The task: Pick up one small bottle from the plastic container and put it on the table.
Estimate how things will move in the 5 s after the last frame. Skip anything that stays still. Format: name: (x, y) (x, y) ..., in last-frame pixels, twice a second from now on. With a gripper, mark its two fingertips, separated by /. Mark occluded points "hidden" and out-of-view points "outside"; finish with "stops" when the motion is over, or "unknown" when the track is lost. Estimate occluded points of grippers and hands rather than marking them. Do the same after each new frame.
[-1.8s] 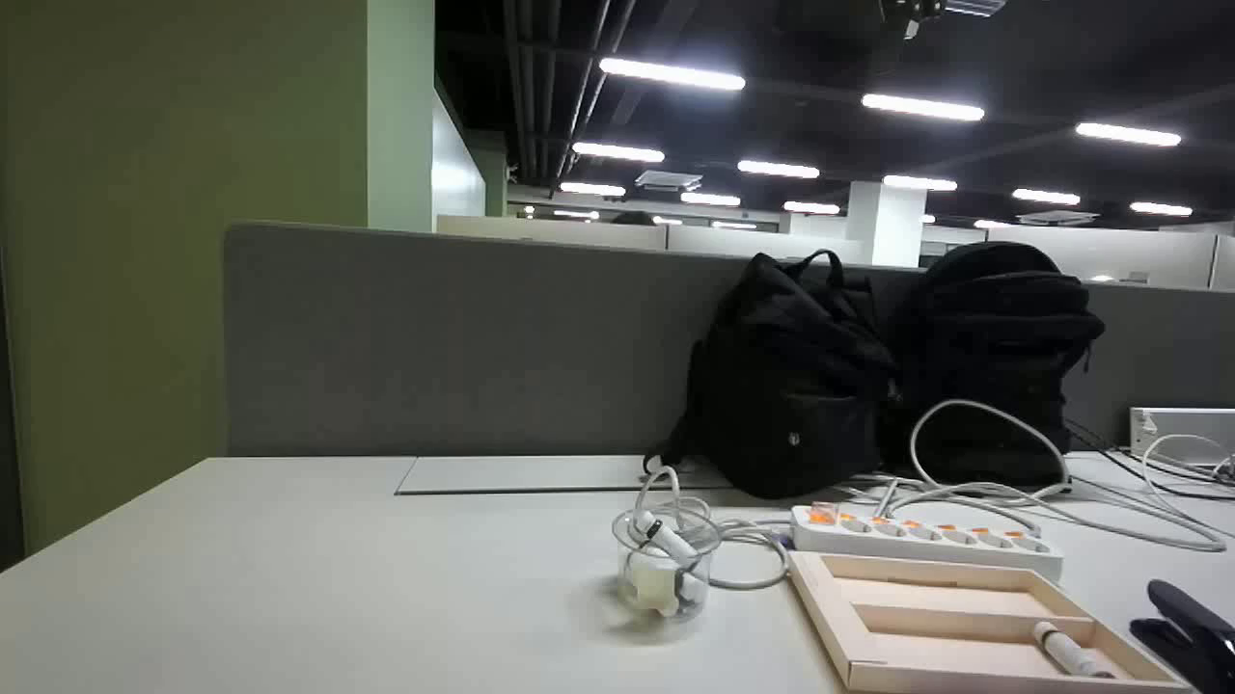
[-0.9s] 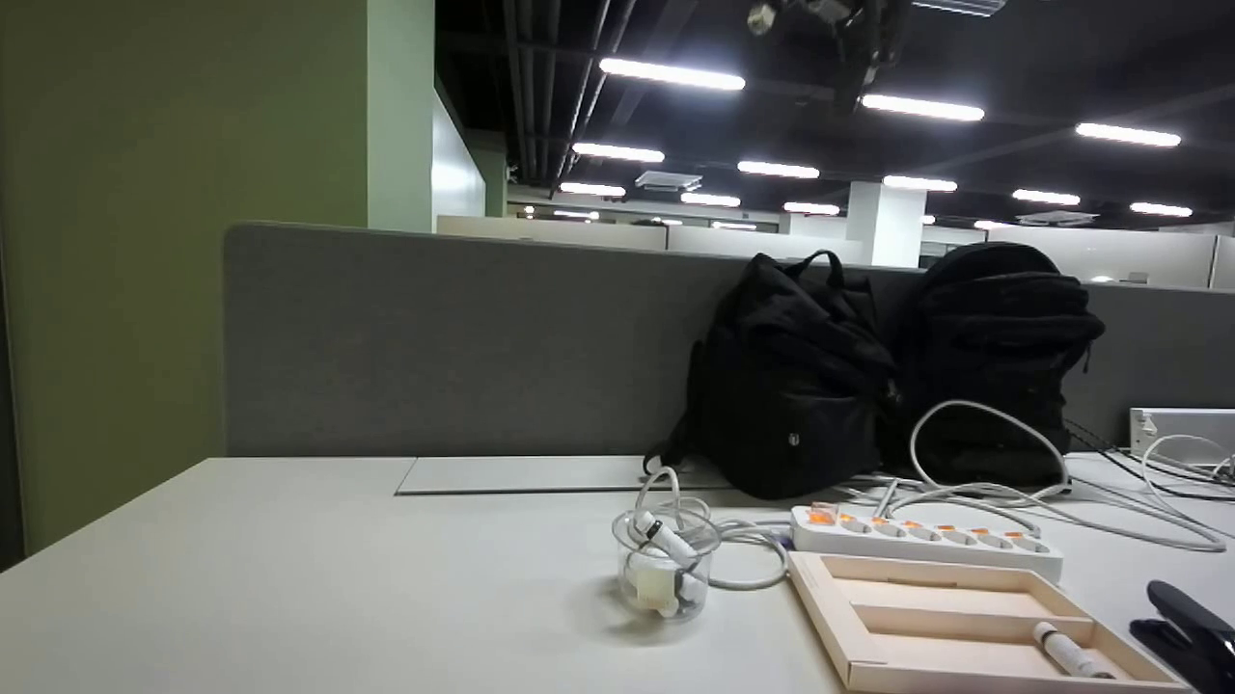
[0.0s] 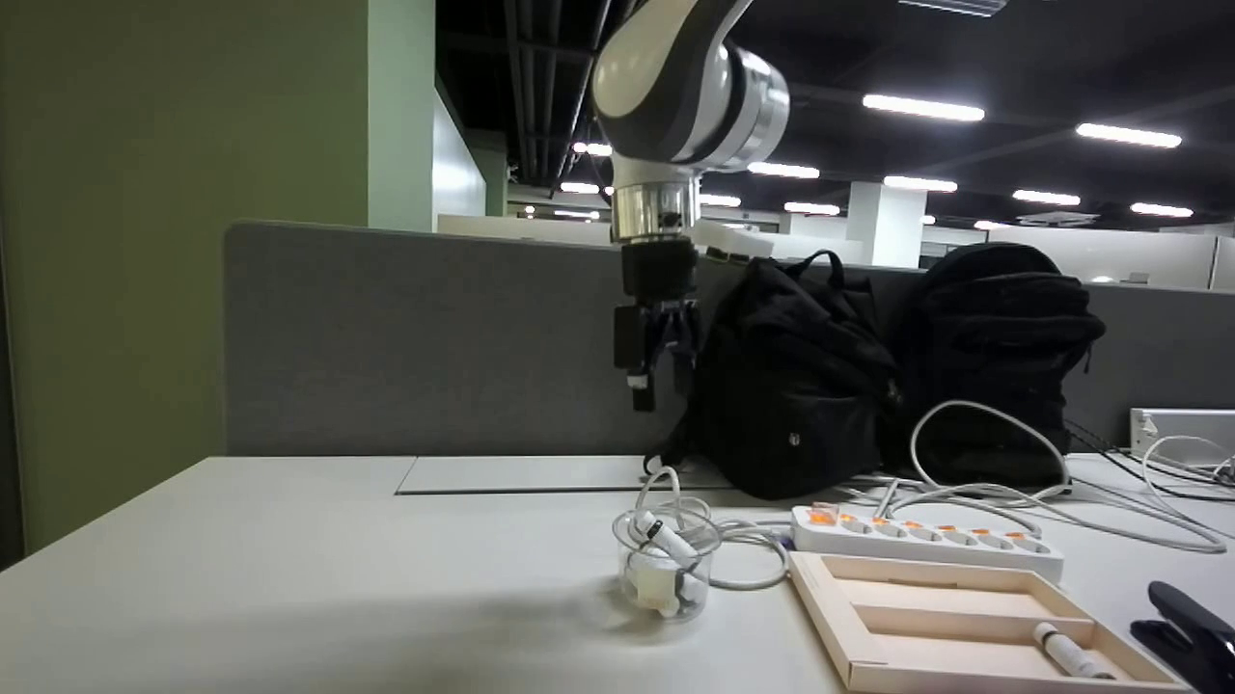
gripper: (681, 393)/(646, 410) (668, 407)/(629, 423) (686, 448)/(656, 471) (670, 487)/(654, 505) (661, 525)/(658, 529) (663, 521)/(650, 539) (659, 526)/(650, 538) (661, 531)/(653, 540) (676, 544)/(656, 565) (674, 561)/(668, 567) (650, 533)/(650, 534)

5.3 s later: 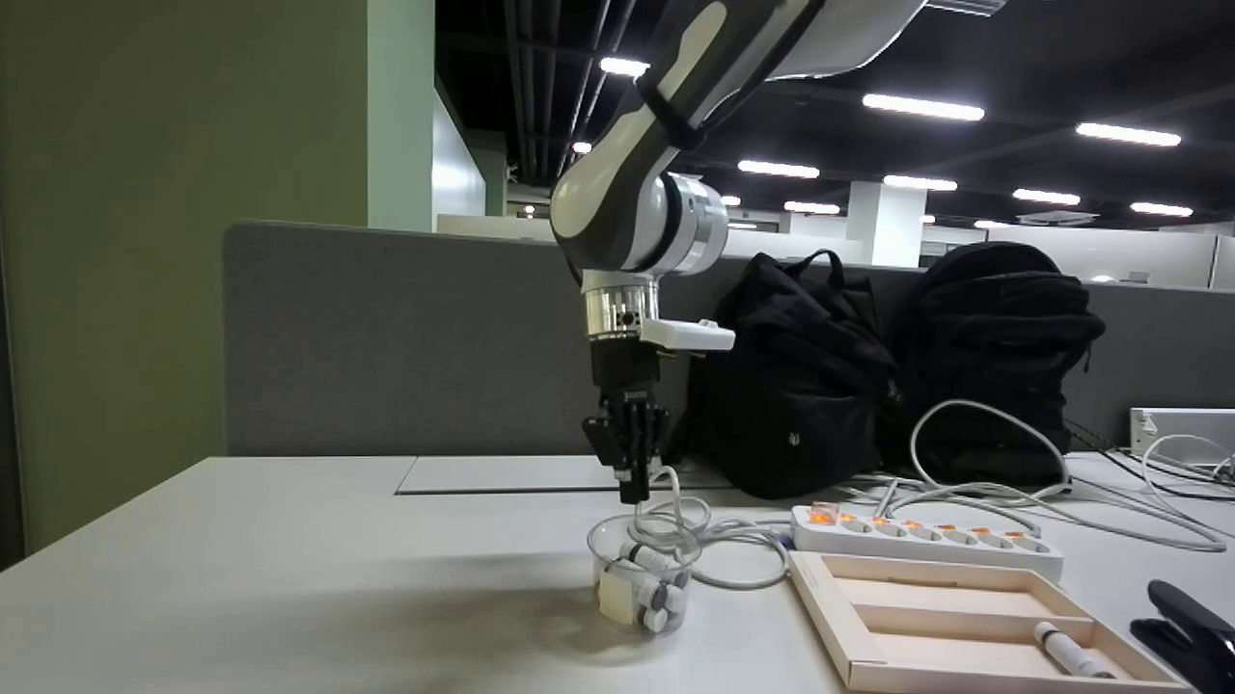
gripper: (639, 498)/(633, 501) (668, 511)/(636, 522) (684, 544)/(659, 554) (684, 528)/(646, 545) (674, 521)/(640, 537) (665, 534)/(651, 541) (685, 530)/(665, 544) (677, 553)/(672, 556) (686, 548)/(664, 567) (682, 552)/(649, 581) (673, 552)/(646, 575)

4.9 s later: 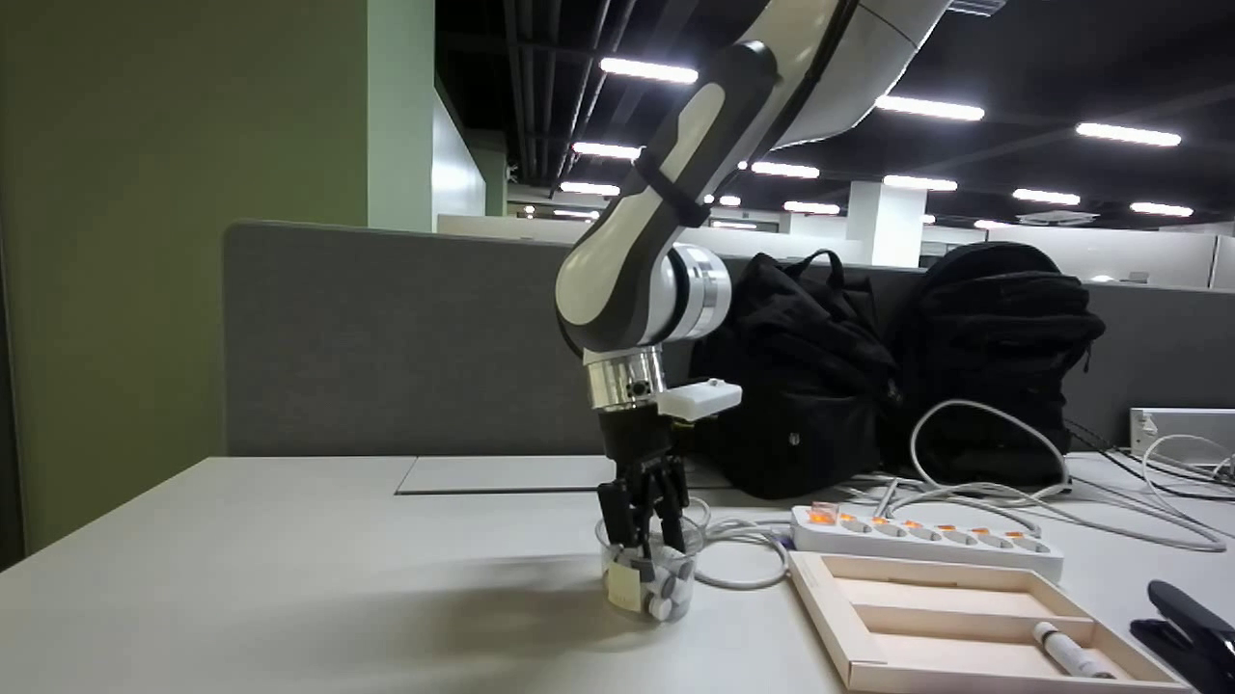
clear plastic container: (648, 569) (639, 561) (634, 557) (629, 553) stops
small white bottle with dark cap: (658, 557) (647, 552) (641, 546) (636, 540) stops
small white bottle with grey cap: (643, 592) (632, 585) (627, 580) (623, 576) stops
small white bottle with grey cap: (652, 574) (643, 567) (636, 563) (629, 559) stops
gripper: (674, 553)/(647, 577) (666, 545)/(643, 565) (655, 558)/(643, 568) (646, 542)/(634, 552) (644, 440)/(629, 445) (698, 417)/(683, 421) (704, 444)/(688, 449) (669, 485)/(648, 486) (632, 500)/(610, 495) (628, 506)/(587, 491) (645, 512)/(573, 482)

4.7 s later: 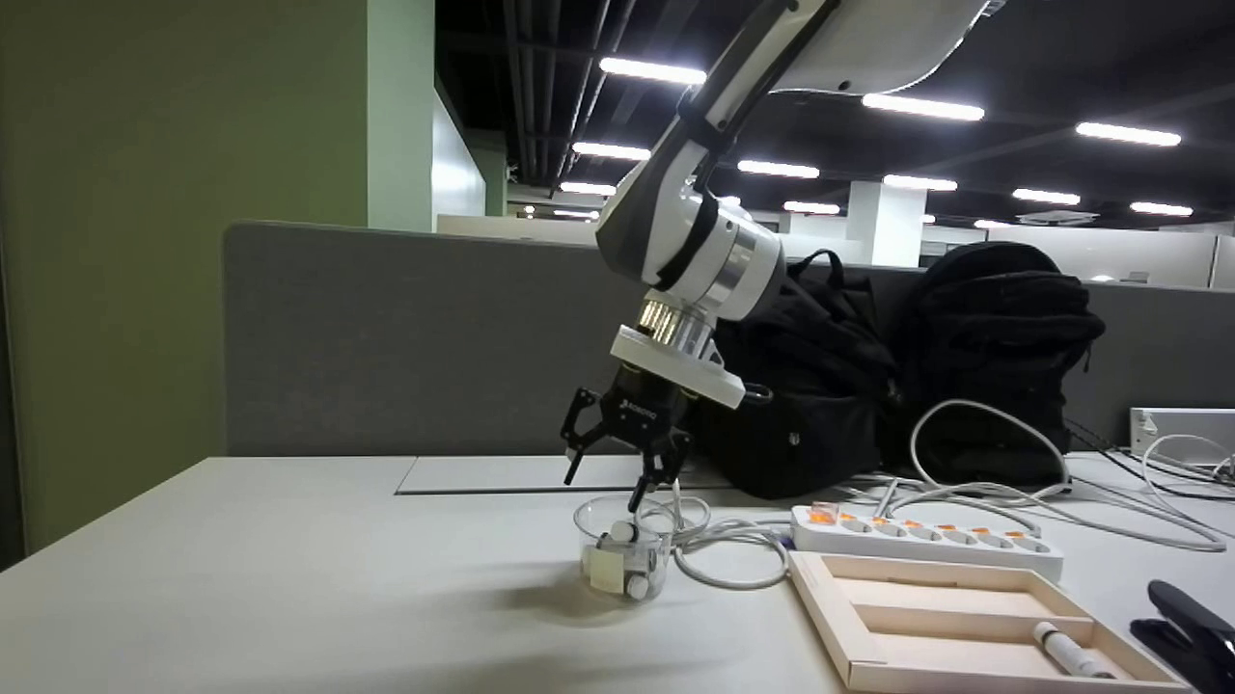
gripper: (631, 507)/(573, 483) (653, 515)/(579, 485) (654, 521)/(579, 492) (652, 520)/(596, 496) (632, 526)/(611, 518) (645, 531)/(595, 509) (647, 540)/(586, 514) (619, 538)/(590, 526) (656, 521)/(597, 511) (655, 502)/(597, 504) (637, 511)/(606, 514)

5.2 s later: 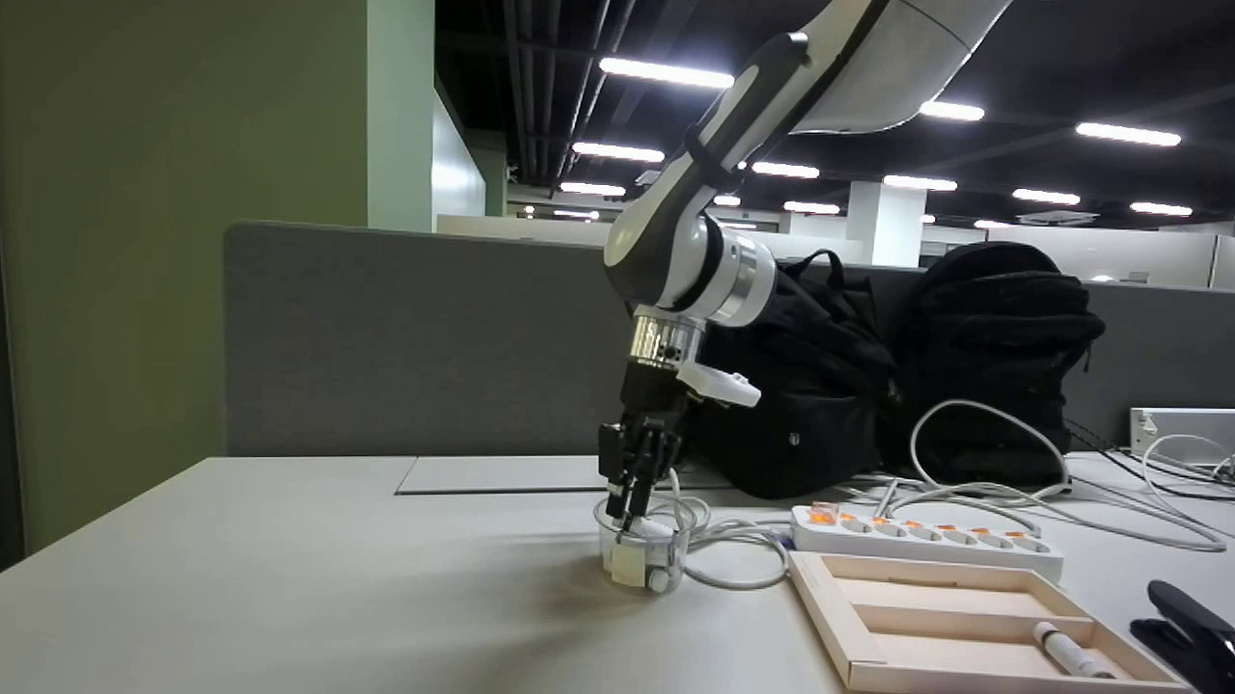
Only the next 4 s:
clear plastic container: (643, 544) (643, 544) (644, 543) (644, 541) (635, 542) (624, 546) stops
small white bottle with dark cap: (643, 528) (643, 528) (644, 528) (645, 529) (637, 531) (625, 527) (590, 535) (535, 560) (479, 584)
small white bottle with grey cap: (639, 567) (639, 567) (640, 566) (639, 563) (629, 564) (617, 569) (611, 571) stops
small white bottle with grey cap: (641, 551) (641, 551) (642, 549) (641, 546) (631, 547) (619, 552) (613, 554) stops
gripper: (637, 511)/(617, 514) (654, 503)/(623, 512) (660, 521)/(641, 530) (662, 531)/(647, 542) (649, 535)/(639, 542) (638, 536)/(626, 542) (609, 503)/(594, 505) (567, 478)/(550, 477) (485, 573)/(461, 575)

